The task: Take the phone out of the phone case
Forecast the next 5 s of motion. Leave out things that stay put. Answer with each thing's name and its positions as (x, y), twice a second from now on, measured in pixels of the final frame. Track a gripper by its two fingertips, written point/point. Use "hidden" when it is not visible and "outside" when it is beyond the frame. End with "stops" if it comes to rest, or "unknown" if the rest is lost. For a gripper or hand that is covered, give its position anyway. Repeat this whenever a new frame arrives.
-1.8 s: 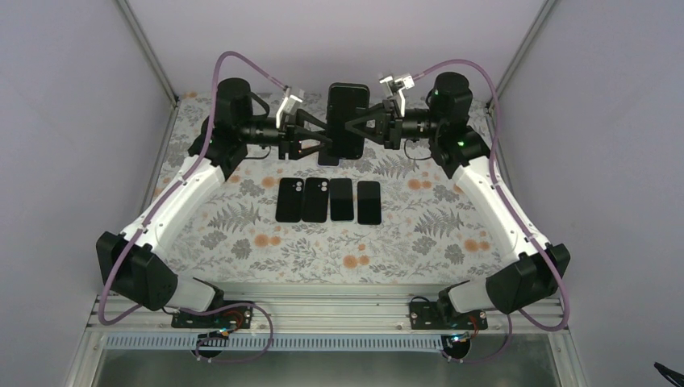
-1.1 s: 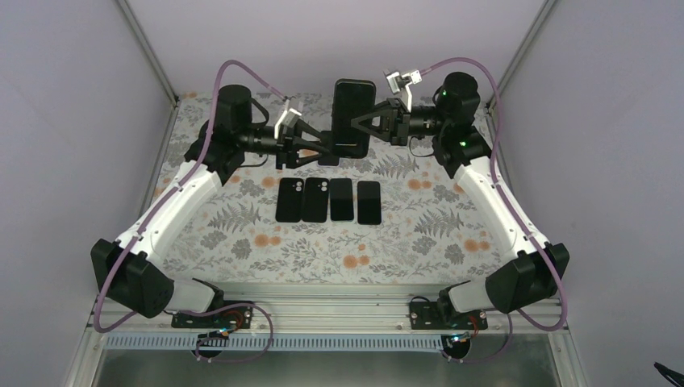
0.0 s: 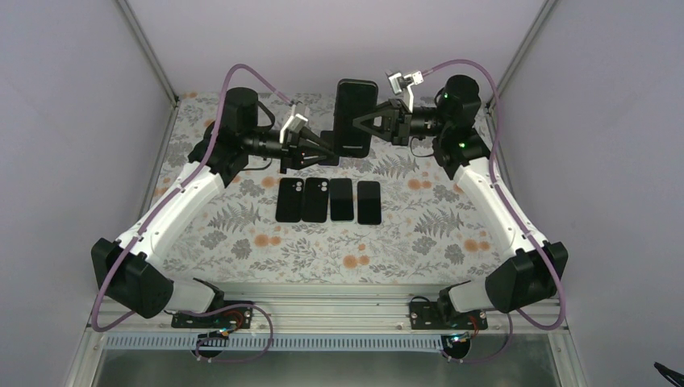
black smartphone: (355, 118) (356, 115) (357, 114) (355, 115) (353, 116) (350, 120) (348, 125) (346, 130) stops
black phone case: (355, 118) (356, 115) (357, 114) (355, 115) (353, 116) (350, 120) (348, 125) (346, 130) stops
robot's left gripper: (333, 150)/(333, 155) (333, 148)/(333, 151) (333, 146)/(333, 149) (333, 144)/(333, 146) (331, 140)/(332, 146) (330, 131)/(331, 139) (329, 123)/(331, 133) (332, 132)/(332, 134) (327, 130)/(327, 132) (327, 131)/(327, 133) (331, 126)/(330, 134)
robot's right gripper: (353, 122)/(353, 121) (354, 120)/(353, 119) (354, 120)/(354, 119) (353, 121)/(353, 119) (351, 121)/(351, 120) (346, 126)/(346, 125) (343, 132)/(343, 130) (342, 136)/(342, 134) (348, 142)/(346, 136) (349, 132)/(348, 131) (349, 135)/(349, 134)

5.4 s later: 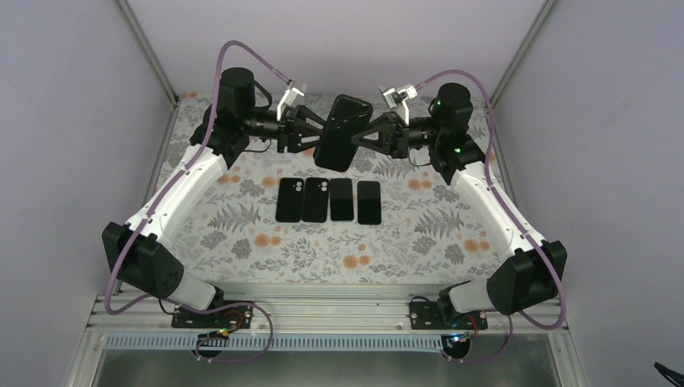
black smartphone: (343, 133) (339, 133) (325, 125) (311, 116) (310, 113) (310, 112) (311, 111) (316, 114) (324, 121) stops
black phone case: (343, 133) (339, 133) (325, 125) (311, 116) (310, 113) (310, 112) (311, 111) (316, 114) (324, 121) stops
robot's left gripper: (334, 131)/(333, 140) (337, 139)/(337, 141) (321, 143)/(321, 143) (306, 123)/(306, 123) (306, 118)/(306, 118) (306, 117)/(306, 117) (308, 118)/(308, 118) (313, 121)/(314, 122) (321, 128)/(321, 128) (324, 131)/(324, 131) (317, 127)/(318, 128)
robot's right gripper: (350, 140)/(349, 139) (348, 140)/(348, 139) (345, 132)/(349, 123) (345, 139)/(348, 134) (330, 151)/(331, 150) (322, 150)/(323, 152) (321, 148)/(322, 151) (324, 141)/(325, 143) (330, 135)/(331, 137) stops

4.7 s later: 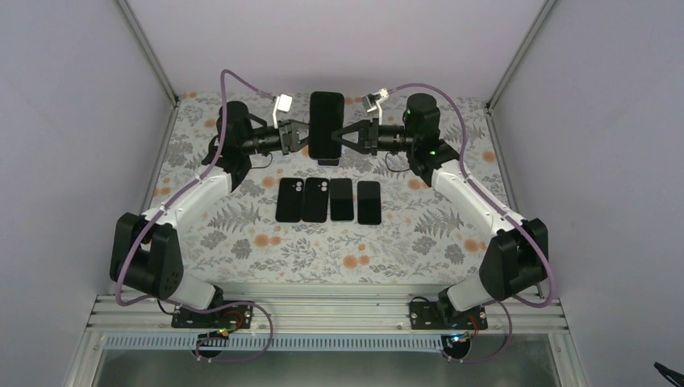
black smartphone: (326, 125) (327, 124) (337, 125) (345, 126) (351, 127) (352, 126) (352, 126) (352, 126) (352, 126) (354, 125) (367, 132)
black phone case: (326, 125) (310, 123) (281, 126) (268, 160) (260, 187) (260, 198) stops
robot's left gripper: (322, 131)/(322, 131) (302, 123)/(304, 123) (273, 130)/(275, 130) (258, 166)/(260, 166) (256, 192)/(258, 191) (257, 202)/(259, 202) (256, 203)/(258, 202) (257, 203)/(259, 202) (256, 202)/(263, 199) (247, 200)/(262, 195) (238, 193)/(263, 186)
robot's right gripper: (333, 134)/(334, 135) (338, 130)/(338, 131) (346, 133)/(346, 133) (356, 137)/(356, 137) (358, 135)/(359, 135) (359, 135)/(359, 135) (359, 135)/(359, 135) (358, 135)/(359, 135) (358, 135)/(358, 135) (360, 134)/(360, 134) (370, 139)/(371, 139)

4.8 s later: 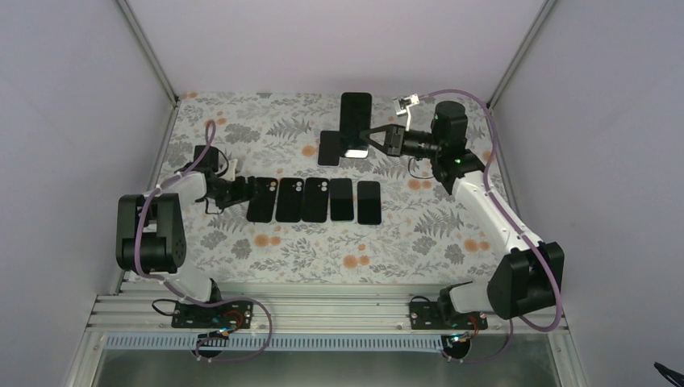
black smartphone: (355, 125) (381, 140) (393, 166) (399, 194) (398, 202) stops
robot's left gripper: (240, 200)/(264, 193) (237, 188)/(262, 181) (236, 187)/(262, 180) (238, 188)/(263, 181) (241, 191)/(265, 182) (242, 189)/(266, 180) (243, 189)/(267, 180) (243, 188)/(267, 179) (241, 182)/(266, 175) (246, 132)/(277, 137) (274, 108)/(304, 118)
robot's right gripper: (361, 134)/(362, 134) (385, 146)/(386, 146) (399, 172)/(400, 172) (404, 194)/(405, 194) (403, 205)/(404, 205) (404, 205)/(405, 205) (401, 205)/(404, 206) (400, 207)/(406, 211) (396, 197)/(411, 209) (405, 184)/(423, 195) (414, 173)/(434, 180)

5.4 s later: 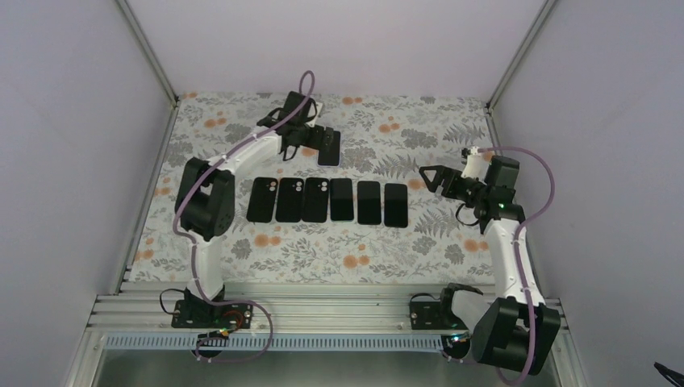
phone in lavender case: (329, 148) (329, 148) (329, 148) (328, 148) (323, 149) (318, 145) (326, 129) (343, 122) (354, 127) (366, 131) (368, 125)
robot's left gripper: (303, 131)/(332, 138) (309, 143)/(337, 149) (316, 152)/(343, 156) (318, 151)/(344, 157) (311, 151)/(334, 157) (304, 151)/(327, 157) (308, 125)/(332, 131) (333, 124)/(357, 134) (345, 132)/(368, 144) (350, 132)/(373, 144) (354, 122)/(381, 141)
robot's right gripper: (421, 169)/(444, 175) (426, 169)/(449, 174) (426, 171)/(449, 177) (425, 171)/(448, 178) (424, 172)/(445, 179) (416, 150)/(432, 160) (389, 130)/(402, 144) (374, 124)/(383, 138) (371, 125)/(377, 135) (368, 128)/(370, 131) (372, 123)/(373, 124)

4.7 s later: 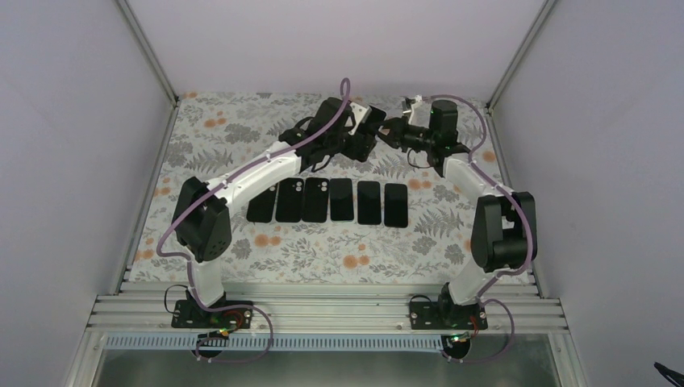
phone in lavender case: (367, 130) (370, 122) (377, 126) (381, 136) (380, 140) (379, 141) (378, 139) (379, 138) (379, 139) (374, 141) (368, 143)
robot's left gripper: (350, 129)/(376, 144) (353, 119)/(377, 141) (332, 118)/(339, 150) (334, 146)/(334, 177) (349, 156)/(349, 174) (351, 157)/(350, 173) (352, 161)/(352, 170) (351, 163)/(351, 170) (350, 162)/(350, 168) (350, 159)/(350, 165) (345, 155)/(346, 161)
robot's right gripper: (370, 127)/(370, 129) (376, 118)/(376, 119) (387, 120)/(387, 119) (389, 130)/(389, 128) (388, 134)/(387, 132) (386, 135)/(385, 133) (386, 132)/(385, 130) (385, 132)/(385, 131) (387, 132)/(386, 131) (387, 133)/(386, 132) (372, 134)/(372, 133)

